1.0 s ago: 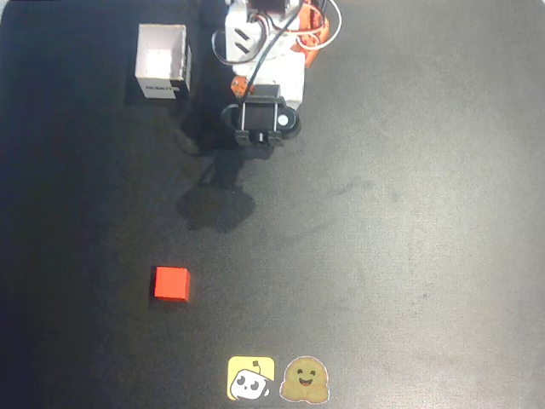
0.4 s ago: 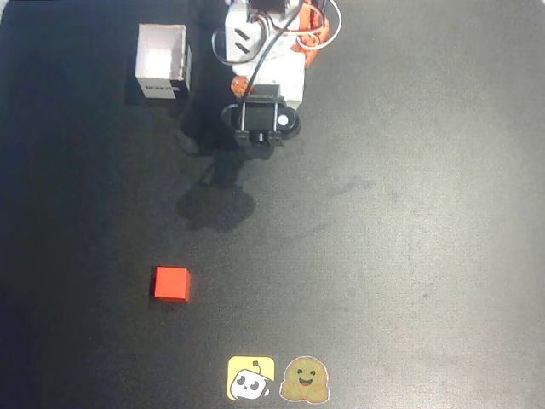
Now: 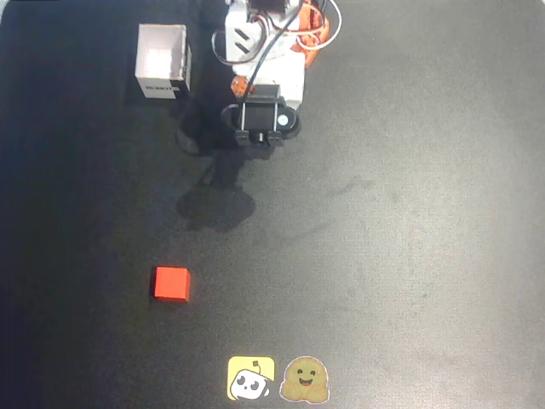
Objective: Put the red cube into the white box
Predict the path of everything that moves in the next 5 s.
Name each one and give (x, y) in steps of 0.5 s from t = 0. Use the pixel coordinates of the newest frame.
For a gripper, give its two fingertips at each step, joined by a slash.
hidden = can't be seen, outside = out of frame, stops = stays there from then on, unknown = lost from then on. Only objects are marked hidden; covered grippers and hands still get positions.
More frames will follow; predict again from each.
red cube: (172, 284) (172, 284) (172, 284) (172, 284) (172, 284) (172, 284) (172, 283) (172, 282) (156, 239) (131, 176) (107, 112)
gripper: (263, 147)/(264, 147) (263, 147)/(264, 147) (242, 151)/(242, 151) (171, 198)/(171, 198) (158, 258)/(158, 258) (165, 292)/(169, 274) (180, 298)/(185, 268) (185, 297)/(190, 267) (181, 299)/(184, 282) (166, 267)/(175, 252) (89, 123)/(107, 120)

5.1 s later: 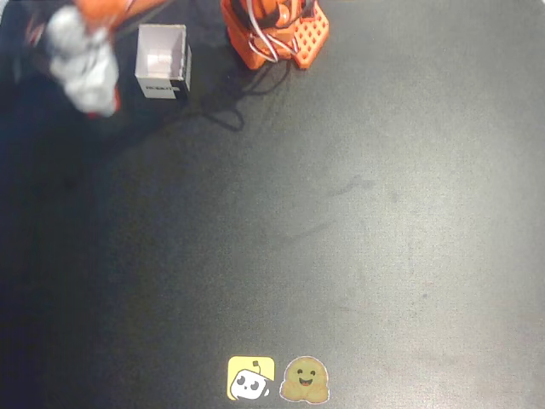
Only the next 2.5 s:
red cube: (102, 99) (141, 57) (159, 60) (161, 64) stops
gripper: (95, 102)/(114, 101) (132, 57)/(150, 59) (150, 56)/(181, 57) (126, 62)/(129, 61) (237, 174)/(237, 173) (270, 176)/(270, 176)

